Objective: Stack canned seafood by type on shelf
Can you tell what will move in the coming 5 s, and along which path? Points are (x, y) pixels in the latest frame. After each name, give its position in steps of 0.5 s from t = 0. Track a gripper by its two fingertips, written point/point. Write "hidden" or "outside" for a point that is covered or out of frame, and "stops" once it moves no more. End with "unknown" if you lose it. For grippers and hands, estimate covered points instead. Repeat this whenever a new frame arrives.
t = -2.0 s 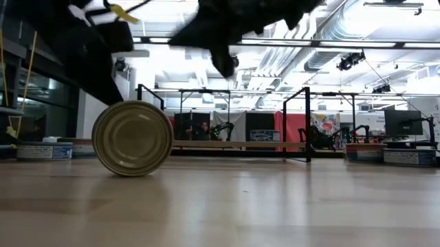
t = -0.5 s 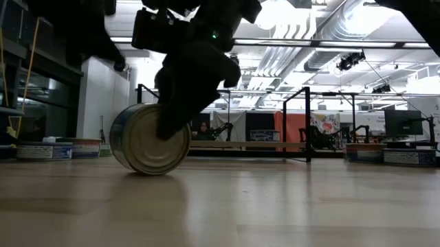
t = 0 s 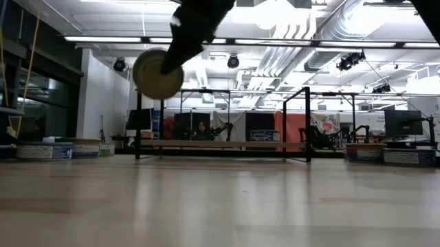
blue and pink seafood can: (158, 74) (180, 102) (176, 117) (174, 120) (172, 124) (171, 127) stops
robot's right gripper: (164, 72)/(167, 68) (182, 102)/(184, 92) (178, 118)/(179, 107) (175, 121)/(178, 110) (169, 124)/(173, 112) (176, 131)/(180, 111) (183, 133)/(187, 116) (167, 96)/(185, 105) (165, 98)/(183, 106) (164, 126)/(165, 126) (166, 132)/(166, 132)

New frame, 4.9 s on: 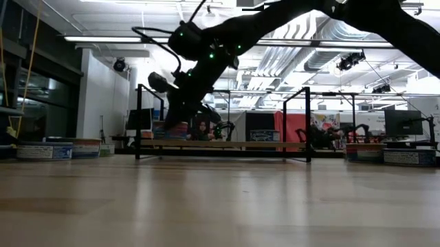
robot's left gripper: outside outside outside outside outside outside outside (98, 6)/(98, 6) outside outside outside
robot's right gripper: (164, 130)/(164, 130) (167, 126)/(167, 126) (166, 118)/(166, 118) (184, 115)/(184, 115) (198, 130)/(198, 130) (191, 130)/(191, 130) (198, 122)/(198, 122) (227, 86)/(227, 86) (251, 67)/(251, 67) (326, 72)/(326, 72) (371, 79)/(371, 79)

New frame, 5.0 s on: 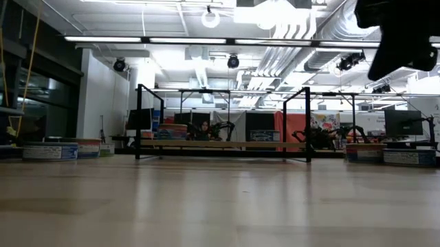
blue and pink seafood can: hidden hidden (60, 156) (60, 156) (62, 156) (92, 156) (128, 157) (159, 157) (191, 158) (215, 158) (213, 158)
robot's left gripper: outside outside (214, 54)/(214, 54) (28, 60)/(28, 60) outside (131, 101)/(131, 101) (71, 86)/(71, 86) (69, 143)/(69, 143) (165, 124)/(165, 124) (178, 97)/(178, 97) (181, 116)/(181, 116)
robot's right gripper: (371, 79)/(371, 79) (391, 66)/(391, 66) (347, 24)/(347, 24) (285, 44)/(285, 45) (240, 102)/(240, 102) (276, 107)/(276, 107) (279, 92)/(279, 92) (249, 151)/(249, 151) (275, 148)/(275, 148) (278, 149)/(278, 149) (267, 144)/(267, 144)

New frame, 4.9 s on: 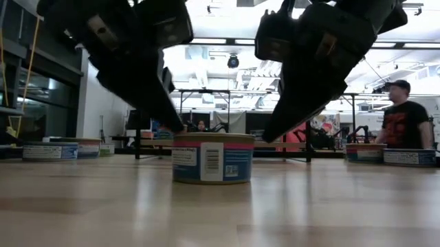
blue and pink seafood can: (213, 158) (211, 158) (191, 148) (185, 139) (185, 137) (192, 130) (198, 123) (198, 120) (188, 121) (178, 122) (172, 123)
robot's left gripper: (181, 112)/(181, 112) (181, 119)/(181, 119) (168, 127)/(168, 127) (161, 137)/(161, 137) (135, 115)/(135, 115) (109, 103)/(109, 103) outside outside outside outside outside
robot's right gripper: (266, 142)/(266, 142) (255, 159)/(255, 159) (221, 122)/(221, 122) (198, 89)/(198, 89) (194, 31)/(194, 35) (218, 72)/(191, 81) (228, 129)/(198, 127) (186, 64)/(184, 61) (175, 92)/(178, 83) (167, 113)/(169, 104) (172, 122)/(175, 113)

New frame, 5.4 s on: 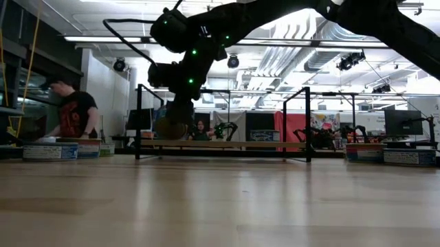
robot's left gripper: outside outside outside outside outside outside outside outside (297, 14)/(297, 14) (272, 58)/(272, 58) (230, 118)/(230, 118)
robot's right gripper: (172, 123)/(174, 112) (170, 128)/(177, 111) (165, 121)/(176, 110) (166, 112)/(176, 104) (195, 113)/(195, 113) (235, 101)/(235, 101) (418, 72)/(418, 72) outside outside outside (296, 124)/(296, 124)

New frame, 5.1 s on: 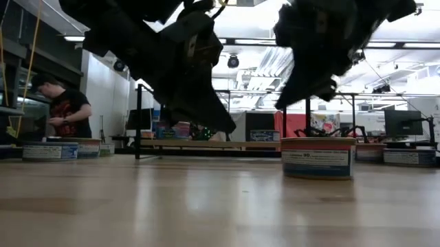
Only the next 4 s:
blue and pink seafood can: (318, 158) (318, 158) (318, 158) (315, 158) (305, 157) (288, 150) (270, 143) (263, 141) (257, 141)
robot's left gripper: (235, 113)/(235, 113) (266, 77)/(266, 77) (284, 108)/(284, 108) (288, 109)/(288, 109) (283, 116)/(283, 116) (273, 127)/(273, 127) (251, 150)/(251, 150) (221, 156)/(221, 156) (185, 113)/(185, 113)
robot's right gripper: (276, 109)/(276, 109) (396, 120)/(396, 120) (386, 163)/(386, 163) (351, 158)/(351, 158) (336, 148)/(336, 148) (323, 140)/(323, 140) (299, 113)/(299, 113) (258, 49)/(258, 51) (278, 37)/(267, 63)

